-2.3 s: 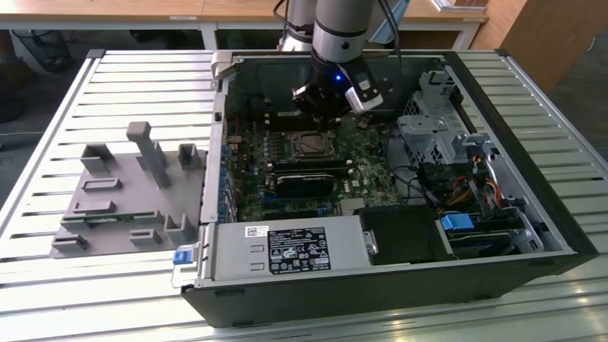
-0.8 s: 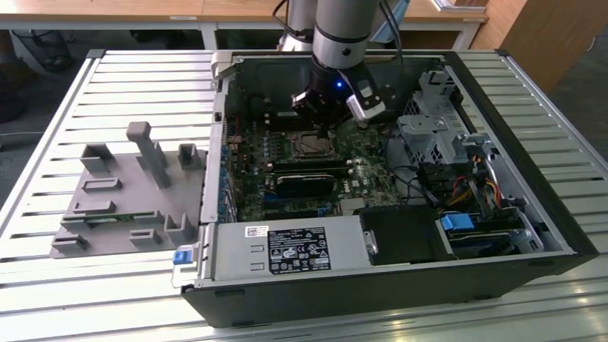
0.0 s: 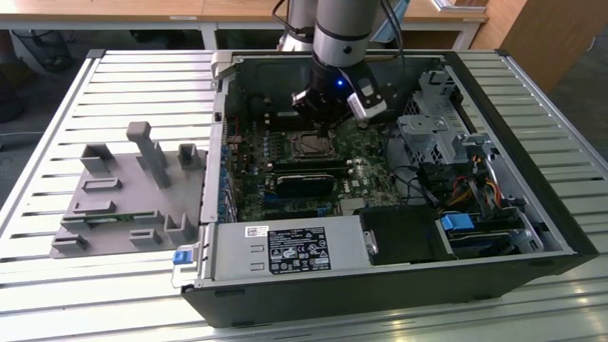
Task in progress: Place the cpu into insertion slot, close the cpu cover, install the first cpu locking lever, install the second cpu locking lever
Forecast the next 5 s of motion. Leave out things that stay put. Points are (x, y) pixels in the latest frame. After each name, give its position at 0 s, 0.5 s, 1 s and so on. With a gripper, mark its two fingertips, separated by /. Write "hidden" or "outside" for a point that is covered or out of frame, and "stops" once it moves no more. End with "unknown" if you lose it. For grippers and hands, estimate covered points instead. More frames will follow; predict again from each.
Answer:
gripper: (323, 136)/(323, 136) (324, 140)/(324, 140) (325, 144)/(324, 144) (325, 146)/(325, 146) (326, 149)/(325, 149) (323, 147)/(323, 147) (322, 148)/(322, 148) (316, 149)/(316, 149) (312, 151)/(312, 151) stops

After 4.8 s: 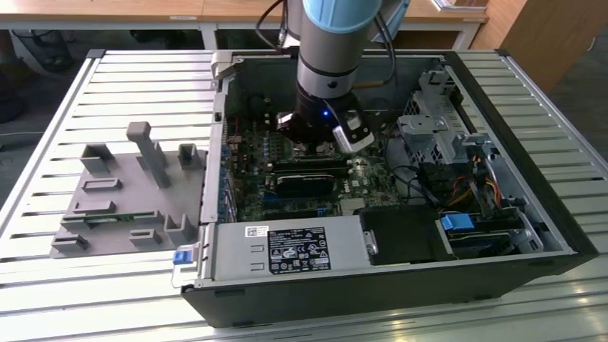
gripper: (311, 153)/(311, 153) (308, 155)/(307, 155) (306, 156)/(305, 156) (304, 158)/(304, 158) (302, 159)/(302, 159) (297, 159)/(297, 159) (296, 159)/(296, 159) stops

